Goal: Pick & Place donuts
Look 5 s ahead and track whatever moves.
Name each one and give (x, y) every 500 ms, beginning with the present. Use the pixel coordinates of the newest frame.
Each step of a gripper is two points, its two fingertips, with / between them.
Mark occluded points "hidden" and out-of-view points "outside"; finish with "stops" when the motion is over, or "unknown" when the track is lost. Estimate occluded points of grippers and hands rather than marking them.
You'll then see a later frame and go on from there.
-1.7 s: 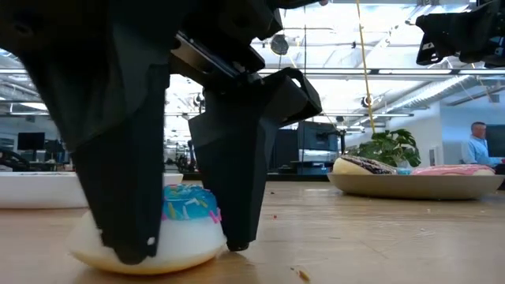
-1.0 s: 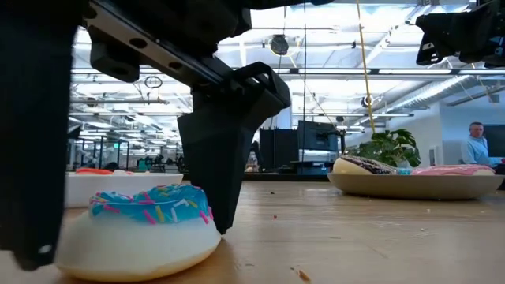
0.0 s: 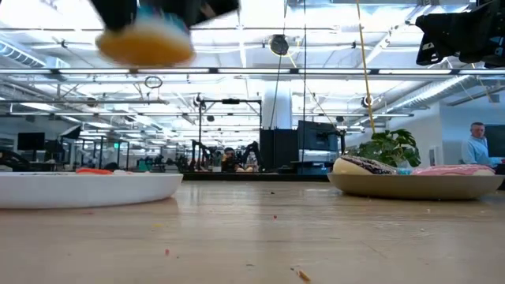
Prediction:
blue-frosted sprinkled donut: (145, 38) (133, 84) (120, 129) (107, 175) (108, 178) (109, 181) stops
robot's left gripper: (172, 71)/(123, 43) (152, 83)/(134, 76) (134, 173)/(115, 173) (129, 183)/(101, 185) (137, 167)/(93, 166) (124, 8)/(114, 3) (119, 1)/(119, 1) (97, 28)/(97, 28) (111, 51)/(111, 51) (114, 61)/(114, 61) (114, 73)/(114, 73)
robot's right gripper: (425, 32)/(425, 32) (425, 32)/(425, 32) (425, 30)/(425, 30) (425, 29)/(425, 29) (425, 29)/(425, 29) (425, 30)/(425, 30) (413, 37)/(413, 37) (421, 24)/(421, 24) (410, 43)/(410, 43) (410, 46)/(410, 46) (404, 53)/(404, 53)

